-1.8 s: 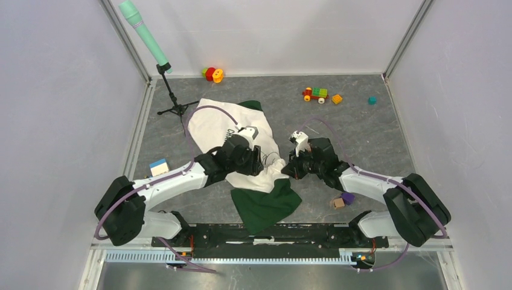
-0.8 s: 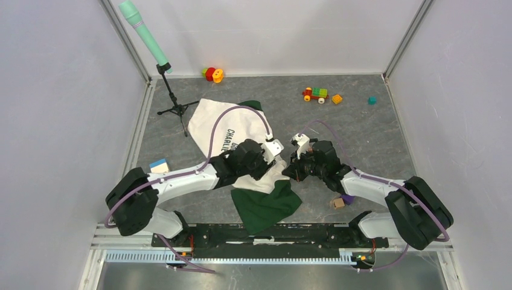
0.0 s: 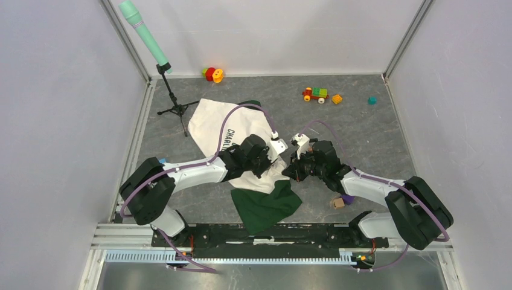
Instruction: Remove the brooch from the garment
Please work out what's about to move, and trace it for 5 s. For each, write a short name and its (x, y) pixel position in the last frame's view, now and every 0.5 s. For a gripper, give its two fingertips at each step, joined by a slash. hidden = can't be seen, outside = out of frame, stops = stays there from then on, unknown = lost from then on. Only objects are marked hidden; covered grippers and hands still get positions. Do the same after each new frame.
robot's left gripper: (269, 166)/(269, 167) (266, 162)/(266, 162) (266, 159)/(266, 159) (268, 163)/(268, 163) (269, 162)/(269, 162) (252, 158)/(252, 158) (248, 166)/(248, 166) (253, 169)/(253, 169) (255, 174)/(255, 174) stops
robot's right gripper: (283, 172)/(283, 172) (281, 172)/(282, 172) (275, 174)/(283, 166) (274, 174)/(279, 168) (272, 169)/(275, 165) (270, 163)/(271, 162) (267, 167)/(274, 161) (261, 180)/(267, 172) (257, 182)/(263, 174) (256, 179)/(259, 174) (257, 179)/(258, 177)

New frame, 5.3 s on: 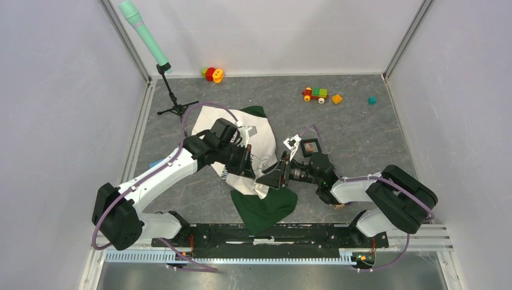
robot's left gripper: (254, 177)/(254, 177) (250, 158)/(250, 158) (255, 161)/(255, 161) (262, 166)/(262, 166) stops
robot's right gripper: (257, 179)/(260, 173) (258, 180)/(262, 173) (262, 175)/(268, 164) (265, 167)/(269, 158) (266, 166)/(268, 159) (267, 164)/(269, 157) (266, 165)/(268, 160) stops

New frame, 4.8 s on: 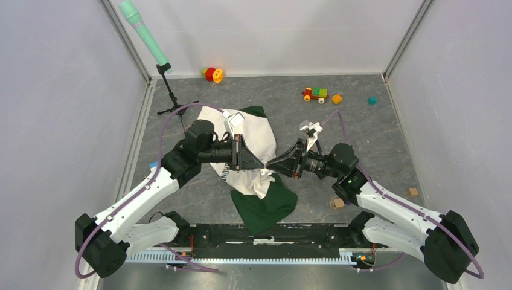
white and green printed shirt: (246, 163) (246, 163) (246, 163) (246, 163) (242, 160) (234, 153) (227, 147) stops
small silvery brooch: (266, 167) (266, 166) (266, 165) (264, 167) (257, 168) (242, 166) (231, 163) (234, 164) (237, 165) (240, 166) (252, 178)
black square display box: (322, 167) (322, 167) (322, 167) (322, 167) (322, 167) (322, 167) (322, 168) (317, 169) (313, 171) (307, 172) (287, 177)
robot's left gripper: (264, 166)/(264, 166) (266, 164)/(266, 164) (267, 162)/(267, 162) (266, 164)/(266, 164) (265, 176)/(265, 176) (254, 181)/(254, 181) (228, 158)/(228, 158) (235, 162)/(235, 162) (235, 162)/(235, 162) (236, 163)/(236, 163) (254, 175)/(254, 175)
robot's right gripper: (267, 164)/(267, 162) (267, 163)/(268, 161) (267, 162)/(268, 160) (265, 164)/(267, 159) (282, 157)/(295, 149) (316, 160)/(337, 160) (311, 163)/(329, 163) (304, 173)/(321, 169) (304, 173)/(321, 168) (304, 174)/(319, 169) (283, 175)/(293, 172)

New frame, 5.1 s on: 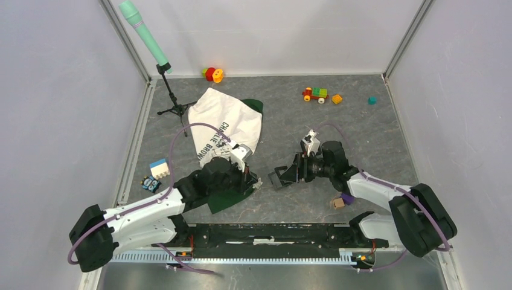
small silvery brooch: (257, 183) (257, 176) (262, 176) (261, 178) (260, 179) (262, 183) hidden hidden hidden (326, 168) (326, 168)
black square display box: (280, 179) (272, 180) (270, 182) (268, 183) (267, 184) (269, 183) (281, 178) (292, 173) (309, 168) (326, 168) (326, 168)
robot's left gripper: (257, 178)/(257, 178) (256, 173)/(256, 173) (263, 175)/(263, 175) (262, 174)/(262, 174) (263, 175)/(263, 175) (263, 180)/(265, 184) (262, 181)/(265, 188) (252, 172)/(259, 180) (244, 169)/(256, 182) (231, 161)/(250, 172) (194, 143)/(216, 142)
robot's right gripper: (280, 177)/(289, 175) (275, 175)/(281, 177) (274, 176)/(279, 178) (271, 180)/(276, 181) (270, 179)/(275, 180) (270, 179)/(275, 180) (270, 179)/(275, 180) (279, 174)/(286, 176) (305, 167)/(319, 167) (320, 164)/(342, 162) (334, 146)/(356, 147)

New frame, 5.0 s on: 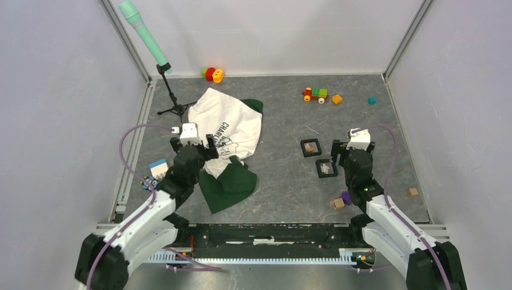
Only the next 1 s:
robot's left gripper: (190, 142)/(212, 140) (179, 141)/(199, 138) (181, 140)/(200, 137)
robot's right gripper: (337, 146)/(359, 147) (353, 141)/(376, 145) (352, 136)/(375, 139)

